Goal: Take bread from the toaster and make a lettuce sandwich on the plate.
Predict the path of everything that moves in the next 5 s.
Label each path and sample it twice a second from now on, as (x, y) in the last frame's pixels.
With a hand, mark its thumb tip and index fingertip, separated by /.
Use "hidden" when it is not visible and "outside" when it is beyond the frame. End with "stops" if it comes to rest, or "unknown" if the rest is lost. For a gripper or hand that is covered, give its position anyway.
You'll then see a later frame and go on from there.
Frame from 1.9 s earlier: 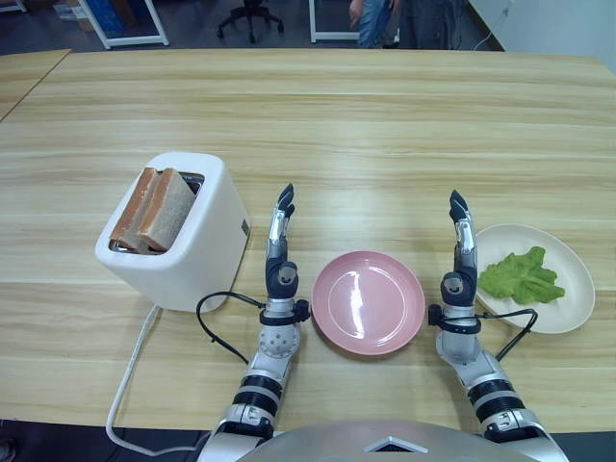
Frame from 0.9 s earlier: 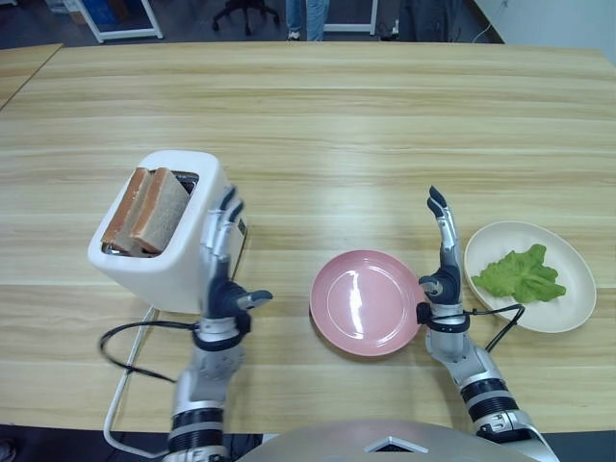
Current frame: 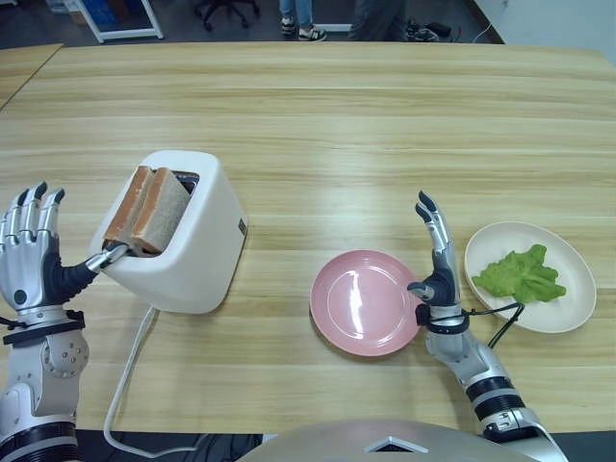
bread slice: (135, 211) (134, 212) (116, 180) (99, 149) (117, 144) (278, 246) (371, 310) (367, 310) stops
green lettuce leaf: (520, 275) (520, 275) (520, 275) (520, 275) (520, 275) (520, 275) (520, 275) (520, 275) (535, 273) (480, 268) (406, 262)
left robot hand: (128, 246)/(64, 190) (142, 242)/(90, 185) (101, 202)/(62, 165) (59, 163)/(34, 145) (63, 148)/(49, 145) (247, 233)/(237, 223) (354, 287)/(347, 270) (348, 307)/(346, 247) (338, 313)/(333, 238) (321, 303)/(307, 224) (302, 292)/(279, 209)
right robot hand: (408, 288)/(416, 205) (403, 287)/(411, 205) (409, 283)/(418, 202) (414, 279)/(424, 200) (431, 275)/(446, 198) (491, 269)/(529, 202) (528, 273)/(580, 220) (510, 286)/(546, 239) (527, 293)/(540, 266) (483, 288)/(487, 266) (421, 280)/(420, 260)

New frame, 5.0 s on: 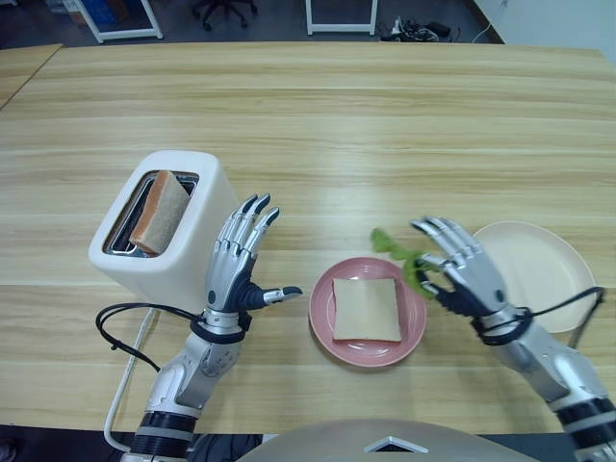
bread slice: (366, 310) (366, 310) (366, 310) (366, 310) (366, 310) (366, 310) (366, 310) (368, 311) (370, 317) (371, 328) (367, 315)
bread slice: (161, 213) (161, 213) (161, 213) (160, 210) (160, 207) (188, 176) (244, 196) (313, 252) (370, 301) (370, 310) (367, 297)
green lettuce leaf: (406, 262) (367, 299) (357, 304) (357, 304) (357, 304) (357, 304) (358, 305) (358, 306) (360, 312) (359, 319) (357, 307)
pink plate: (368, 312) (368, 312) (368, 312) (368, 312) (368, 312) (368, 312) (368, 312) (369, 313) (371, 319) (372, 327) (369, 314)
left robot hand: (302, 292)/(279, 209) (288, 282)/(258, 198) (161, 248)/(74, 165) (158, 234)/(101, 182) (155, 220)/(128, 199) (158, 178)/(142, 161) (208, 187)/(197, 169) (289, 233)/(281, 218) (354, 272)/(349, 260) (347, 267)/(341, 240) (337, 305)/(337, 286)
right robot hand: (421, 280)/(420, 260) (383, 318)/(377, 301) (385, 363)/(363, 292) (382, 361)/(362, 289) (380, 358)/(361, 287) (391, 334)/(386, 256) (398, 336)/(392, 252) (399, 358)/(382, 272) (397, 384)/(367, 300) (396, 393)/(361, 321) (390, 316)/(377, 288)

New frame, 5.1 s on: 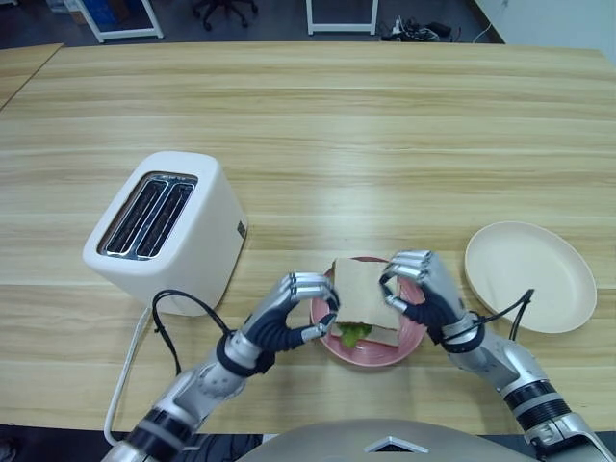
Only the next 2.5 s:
bread slice: (367, 311) (363, 287) (359, 261) (352, 227) (350, 220) (350, 220)
bread slice: (366, 294) (363, 270) (359, 244) (352, 210) (350, 203) (350, 203)
green lettuce leaf: (357, 304) (354, 280) (350, 253) (346, 220) (345, 214) (345, 214)
pink plate: (368, 311) (364, 286) (360, 259) (352, 224) (350, 218) (350, 218)
left robot hand: (335, 315)/(337, 299) (342, 319)/(345, 303) (344, 313)/(348, 296) (328, 266)/(329, 251) (295, 278)/(291, 210) (277, 289)/(271, 205)
right robot hand: (388, 297)/(381, 279) (381, 313)/(377, 296) (374, 315)/(373, 299) (364, 263)/(364, 247) (397, 274)/(407, 212) (425, 289)/(433, 208)

